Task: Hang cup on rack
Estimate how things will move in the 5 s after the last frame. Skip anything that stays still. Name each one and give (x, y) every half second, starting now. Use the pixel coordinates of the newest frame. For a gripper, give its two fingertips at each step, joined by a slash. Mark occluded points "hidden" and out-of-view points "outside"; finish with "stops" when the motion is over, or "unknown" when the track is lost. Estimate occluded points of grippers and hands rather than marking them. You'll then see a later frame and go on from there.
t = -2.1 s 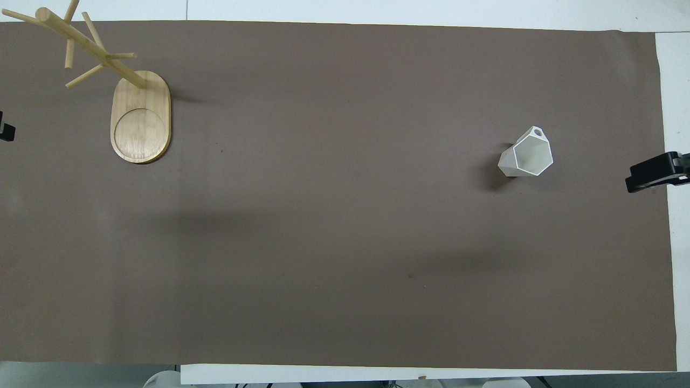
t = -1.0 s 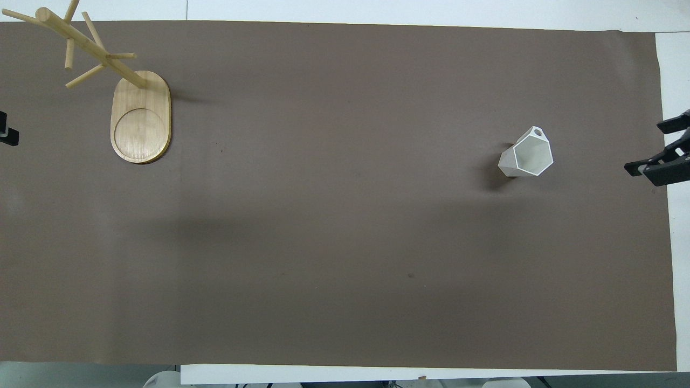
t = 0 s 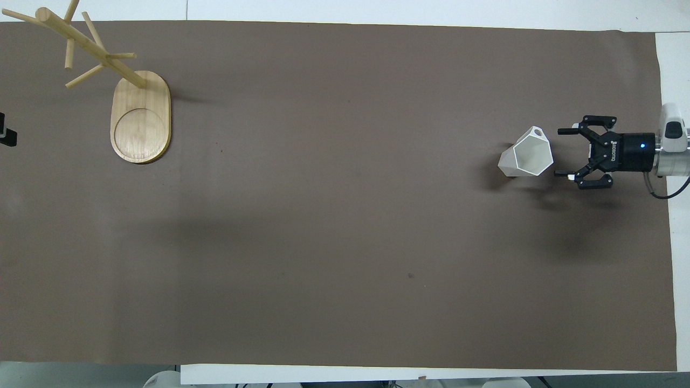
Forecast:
white hexagonal cup: (526, 154) (526, 154) (526, 154) (523, 153) (511, 156) (442, 150) (312, 155) (286, 161) (282, 161) (282, 160) (277, 158)
robot's left gripper: (6, 139)/outside (6, 139)/outside (6, 139)/outside (6, 140)/outside (6, 140)/outside (7, 140)/outside (90, 139)/(30, 148) (233, 148)/(175, 161) (265, 155)/(220, 165) (263, 169)/(257, 170) (260, 168)/(257, 169)
robot's right gripper: (558, 132)/(554, 171) (546, 149)/(541, 186) (532, 143)/(525, 180) (515, 141)/(509, 178) (509, 144)/(504, 175) (433, 141)/(435, 175) (311, 144)/(306, 184) (285, 153)/(276, 191) (283, 151)/(274, 190) stops

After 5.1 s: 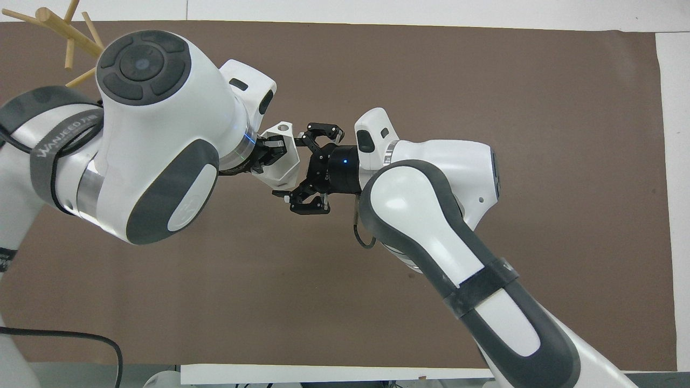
white hexagonal cup: (276, 157) (227, 105) (188, 88) (166, 85) (164, 78) (152, 72) (138, 72) stops
robot's left gripper: (255, 165)/(252, 166) (203, 112)/(200, 113) (174, 105)/(172, 107) (156, 101)/(156, 103) (151, 87)/(150, 89) (139, 84)/(138, 85) (130, 86)/(129, 87) (117, 83)/(115, 87) (123, 85)/(107, 110) (86, 143)/(44, 168) (35, 160)/outside
robot's right gripper: (286, 143)/(276, 190) (381, 140)/(383, 186) (519, 129)/(524, 174) (606, 112)/(602, 164) (680, 150)/(641, 190) (684, 174)/(625, 186) outside/(631, 182) stops

